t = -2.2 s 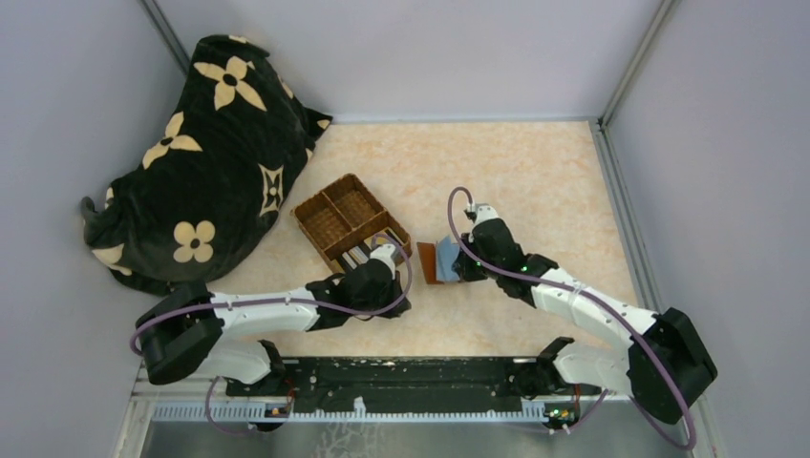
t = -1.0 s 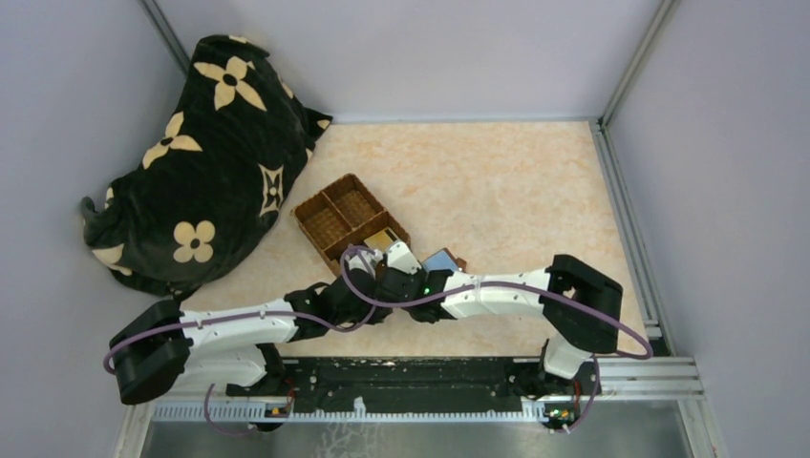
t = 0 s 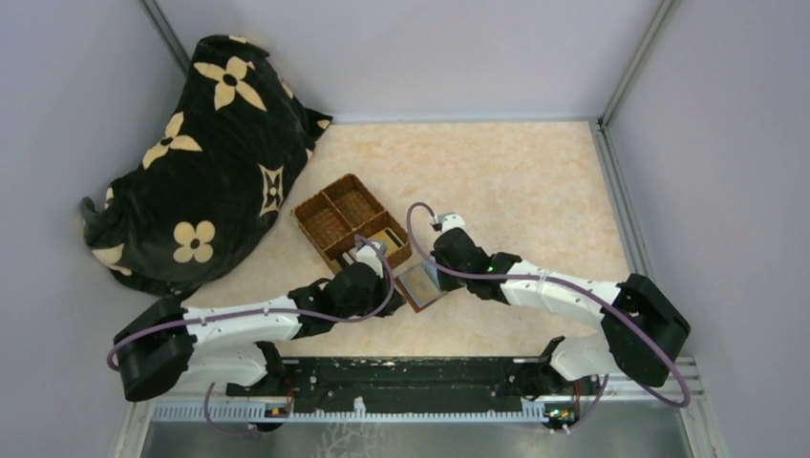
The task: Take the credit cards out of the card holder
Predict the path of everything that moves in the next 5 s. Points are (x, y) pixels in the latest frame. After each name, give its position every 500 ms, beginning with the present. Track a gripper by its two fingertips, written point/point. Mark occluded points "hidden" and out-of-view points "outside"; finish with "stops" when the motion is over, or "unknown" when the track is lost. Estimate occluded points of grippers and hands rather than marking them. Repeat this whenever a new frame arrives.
brown card holder with blue sleeves: (428, 280) (434, 280) (436, 285) (439, 293) stops
robot's right gripper: (439, 275)/(439, 275) (434, 252)/(436, 252) (429, 253)/(430, 252) (443, 267)/(446, 267) (437, 288)/(442, 286) (434, 300)/(439, 299) (431, 300)/(435, 299) stops

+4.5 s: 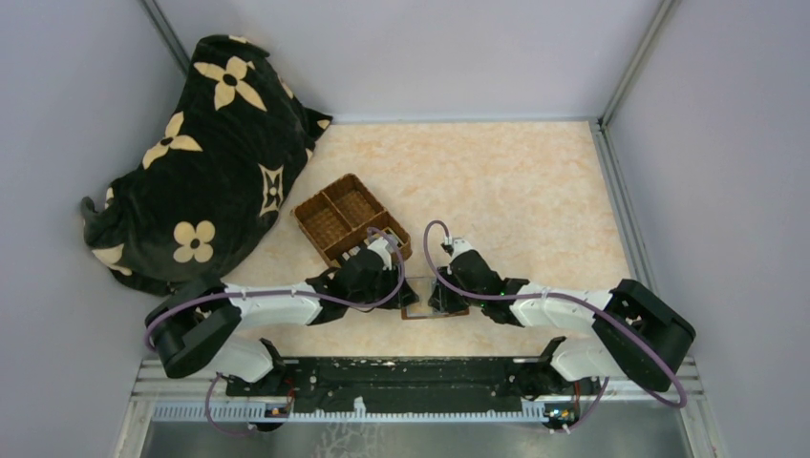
robot's left gripper: (410, 297)/(418, 298) (409, 299)/(416, 299) (413, 297)/(421, 297) (416, 296)/(423, 296) (415, 302)/(422, 303) (429, 301)/(437, 302) (423, 295)/(426, 296) (420, 298)/(426, 298) (416, 301)/(423, 301) (410, 301)/(418, 301) (406, 303)/(418, 301)
robot's right gripper: (430, 301)/(432, 301) (430, 302)/(432, 301) (431, 302)/(433, 301) (431, 302)/(434, 301) (430, 300)/(433, 299) (427, 300)/(430, 300) (438, 299)/(439, 299) (456, 285)/(463, 284) (461, 286)/(464, 286) (461, 300)/(461, 300) (459, 300)/(459, 300)

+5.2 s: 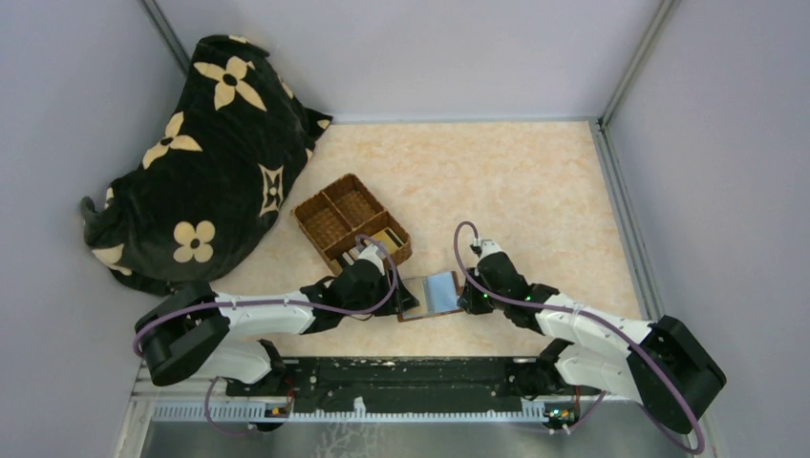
gold credit card: (415, 297) (415, 297) (417, 297) (419, 295) (421, 293) (421, 292) hidden hidden (443, 288) stops
robot's left gripper: (404, 303)/(417, 301) (402, 305)/(415, 303) (407, 303)/(419, 302) (411, 302)/(424, 301) (412, 301)/(425, 300) (415, 298)/(428, 296) (422, 295)/(435, 294) (433, 294)/(446, 293) (430, 293)/(443, 292) (410, 294)/(410, 294) (407, 299)/(407, 299)
robot's right gripper: (459, 301)/(459, 301) (459, 301)/(459, 301) (458, 301)/(459, 301) (458, 301)/(459, 301) (457, 300)/(458, 300) (457, 300)/(457, 300) (455, 299)/(456, 299) (458, 300)/(459, 300) (464, 297)/(465, 297) (444, 292)/(445, 292) (433, 291)/(435, 291)

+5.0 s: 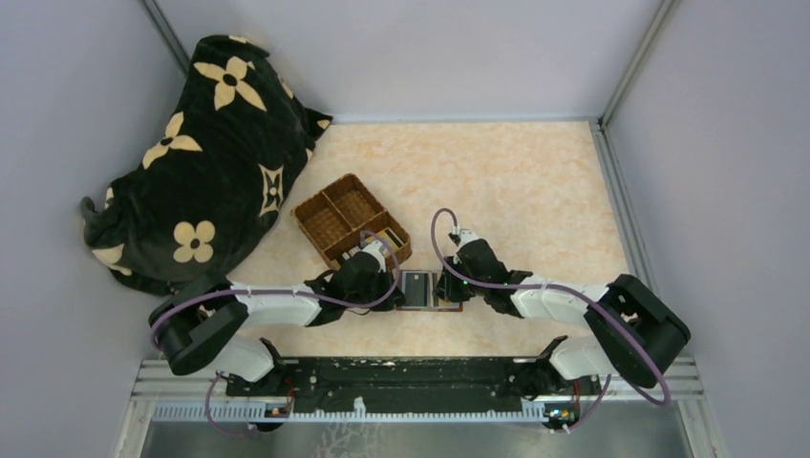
robot's left gripper: (407, 299)/(407, 299) (410, 299)/(410, 299) (411, 299)/(411, 299) (411, 299)/(411, 299) (409, 301)/(409, 301) (417, 305)/(425, 306) (424, 298)/(440, 299) (430, 296)/(442, 297) (432, 296)/(434, 296) (438, 293)/(444, 293) (439, 299)/(443, 299)
robot's right gripper: (434, 292)/(435, 291) (422, 289)/(433, 288) (418, 292)/(425, 291) (412, 299)/(417, 300) (418, 294)/(423, 294) (441, 289)/(442, 288) (450, 297)/(450, 297) stops

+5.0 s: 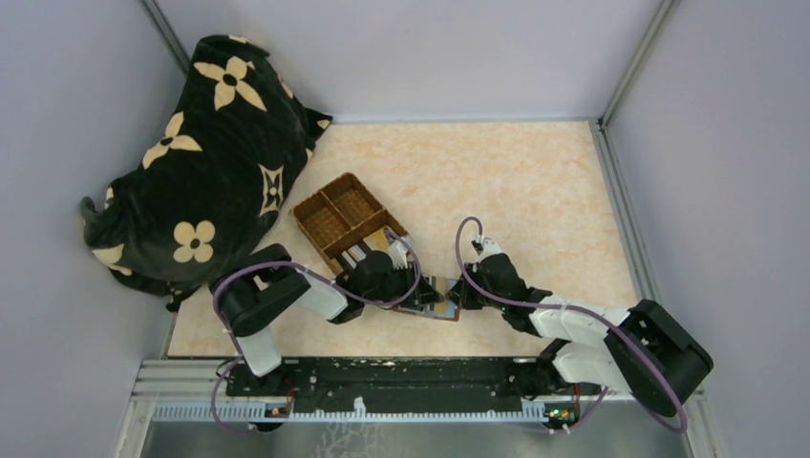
gold credit card: (434, 296) (428, 296) (424, 297) (420, 296) (417, 285) (427, 285) (430, 284) (427, 290) (416, 305) (411, 312) (410, 299)
robot's left gripper: (440, 298)/(443, 298) (433, 299)/(436, 299) (428, 301)/(429, 301) (420, 300)/(420, 300) (417, 290)/(417, 290) (428, 292)/(428, 292) (428, 291)/(428, 291) (395, 259)/(410, 263) (384, 255)/(403, 273) (407, 286)/(409, 292) (405, 284)/(409, 296)
robot's right gripper: (448, 294)/(448, 294) (448, 295)/(448, 295) (447, 295)/(447, 295) (446, 295)/(446, 295) (435, 299)/(441, 297) (429, 302)/(435, 298) (432, 299)/(432, 299) (436, 296)/(436, 296) (423, 324)/(423, 324) stops

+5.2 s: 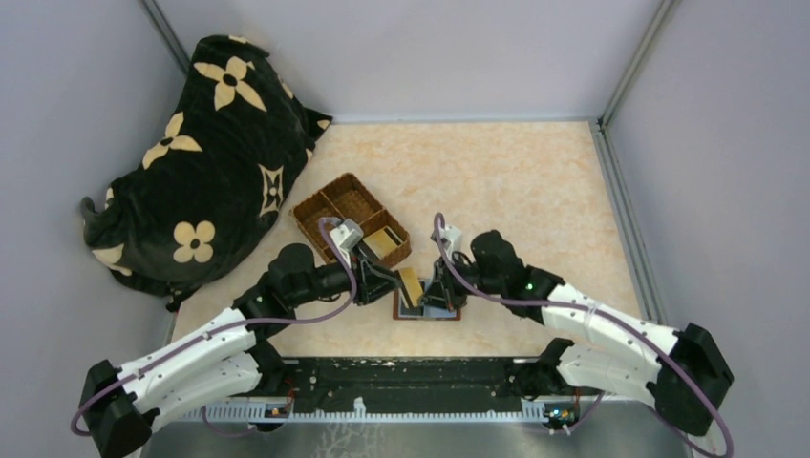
gold credit card: (410, 287) (379, 241) (377, 245) hidden hidden hidden (354, 260) stops
robot's left gripper: (396, 275)/(401, 282) (335, 267)/(348, 267) (316, 272)/(330, 269) (313, 274)/(328, 271) (313, 274)/(329, 271) (314, 275)/(330, 272) (321, 274)/(336, 273) (387, 294)/(387, 294) (401, 302)/(401, 302) stops
robot's right gripper: (418, 301)/(418, 301) (392, 254)/(392, 254) (377, 243)/(377, 243) (378, 255)/(378, 255) (374, 260)/(374, 260) (360, 265)/(366, 260) (373, 247)/(380, 242) (451, 270)/(451, 270) (435, 286)/(435, 286) (426, 292)/(428, 291) (428, 299)/(433, 298)

